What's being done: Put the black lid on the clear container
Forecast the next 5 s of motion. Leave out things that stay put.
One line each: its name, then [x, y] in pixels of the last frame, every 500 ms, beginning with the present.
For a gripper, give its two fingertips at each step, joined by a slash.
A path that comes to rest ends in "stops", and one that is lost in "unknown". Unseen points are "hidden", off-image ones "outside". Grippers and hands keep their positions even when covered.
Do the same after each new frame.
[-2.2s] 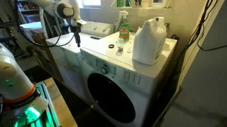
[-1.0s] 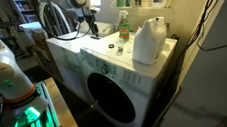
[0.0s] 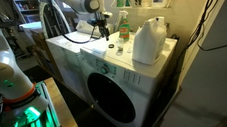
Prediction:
black lid: [111, 46] [111, 46] [111, 46] [111, 46] [112, 46] [112, 45] [111, 43] [108, 40] [104, 37] [105, 39] [106, 41]
gripper: [108, 41]/[104, 38] [111, 44]/[106, 41] [112, 45]/[107, 43] [113, 46]/[108, 44] [114, 47]/[109, 44] [113, 47]/[110, 45] [112, 45]/[112, 45] [108, 42]/[108, 42] [103, 40]/[102, 40] [104, 43]/[102, 41] [105, 44]/[102, 41]

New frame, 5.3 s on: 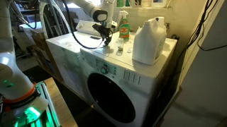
black lid: [107, 43] [108, 44] [109, 45] [110, 47] [110, 47] [110, 47] [110, 47] [110, 47] [110, 43] [112, 35] [115, 36]
gripper: [107, 45]/[103, 42] [109, 47]/[104, 45] [108, 47]/[103, 46] [106, 49]/[101, 47] [109, 46]/[104, 45] [112, 46]/[108, 44] [112, 47]/[108, 45] [112, 47]/[109, 46] [112, 45]/[110, 44] [115, 34]/[112, 33] [118, 33]/[117, 32]

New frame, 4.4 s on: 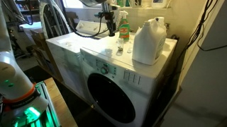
black lid: [112, 35] [114, 36] [117, 37] [119, 38] [120, 38] stops
gripper: [114, 36]/[112, 35] [118, 33]/[116, 32] [120, 36]/[118, 35] [120, 39]/[119, 37] [122, 39]/[120, 38] [122, 39]/[121, 37] [123, 40]/[122, 38] [124, 40]/[122, 38] [121, 37]/[118, 34] [104, 32]/[99, 30] [99, 28]/[93, 28]

